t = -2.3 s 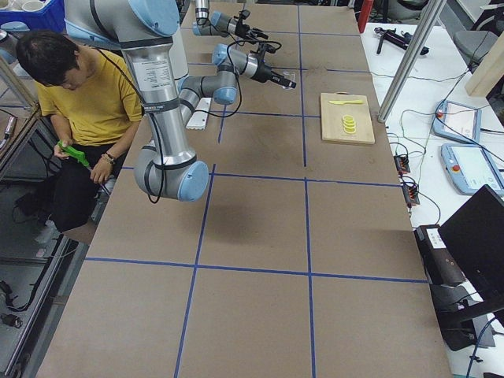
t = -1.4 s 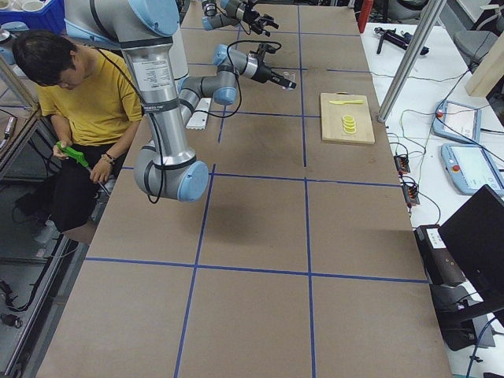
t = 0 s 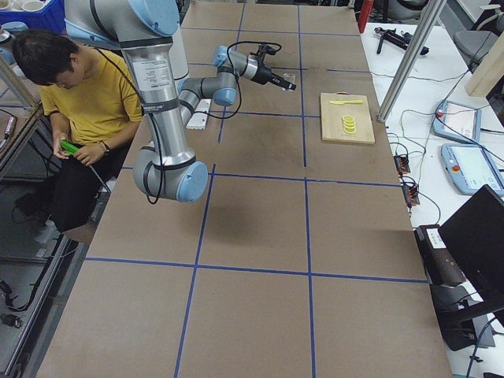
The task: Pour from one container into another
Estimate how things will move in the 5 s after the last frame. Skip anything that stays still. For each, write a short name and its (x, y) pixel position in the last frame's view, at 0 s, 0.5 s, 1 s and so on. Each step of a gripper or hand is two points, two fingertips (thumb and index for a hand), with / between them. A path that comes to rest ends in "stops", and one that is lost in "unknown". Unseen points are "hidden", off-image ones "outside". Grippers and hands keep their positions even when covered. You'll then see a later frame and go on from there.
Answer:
small clear glass cup: (288, 81) (288, 81) (288, 81) (288, 81) (281, 94) (273, 110) (267, 124) (262, 137) (261, 148) (260, 156) (260, 165)
hand on the right: (76, 154)/(78, 159) (86, 163)/(88, 169) (96, 173)/(98, 179) (99, 176)/(101, 182) (98, 173)/(99, 180) (96, 170)/(97, 177) (86, 146)/(84, 151) (67, 103)/(59, 104) (61, 95)/(52, 95) (59, 94)/(50, 94) (57, 93)/(48, 93)
robot's left gripper: outside outside outside/(282, 1) outside/(276, 1) stops
robot's right gripper: (290, 85)/(295, 88) (290, 85)/(295, 88) (290, 85)/(295, 88) (290, 84)/(295, 87) (287, 94)/(292, 98) (281, 110)/(284, 116) (269, 126)/(270, 133) (267, 138)/(268, 145) (267, 149)/(267, 156) (267, 157)/(267, 164) (267, 165)/(267, 173)

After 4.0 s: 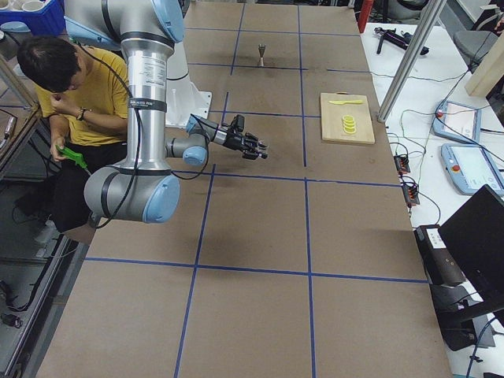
small clear glass cup: (261, 149) (260, 157) (260, 165) (260, 173) stops
hand on the right: (61, 95)/(52, 95) (59, 94)/(50, 94) (57, 93)/(48, 93) (55, 92)/(46, 92) (54, 94)/(45, 94) (64, 126)/(60, 130) (75, 148)/(74, 155) (87, 161)/(87, 167) (96, 171)/(98, 177) outside outside
robot's right gripper: (267, 149)/(267, 157) (267, 158)/(267, 165) (267, 166)/(267, 174) (267, 172)/(267, 179) (267, 173)/(267, 181) (266, 168)/(266, 180) (265, 164)/(265, 179) (266, 162)/(265, 177) (268, 161)/(267, 175) (273, 150)/(274, 164) (285, 157)/(289, 171)

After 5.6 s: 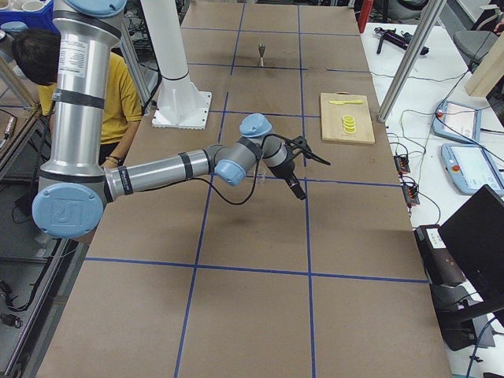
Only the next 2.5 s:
hand on the left: outside outside outside (77, 141)/(78, 154) (90, 147)/(86, 161) (91, 150)/(89, 164)
robot's right gripper: (294, 183)/(304, 200) (283, 206)/(292, 229) (247, 236)/(249, 263) (236, 246)/(236, 274) (240, 244)/(240, 272) (237, 248)/(237, 276)

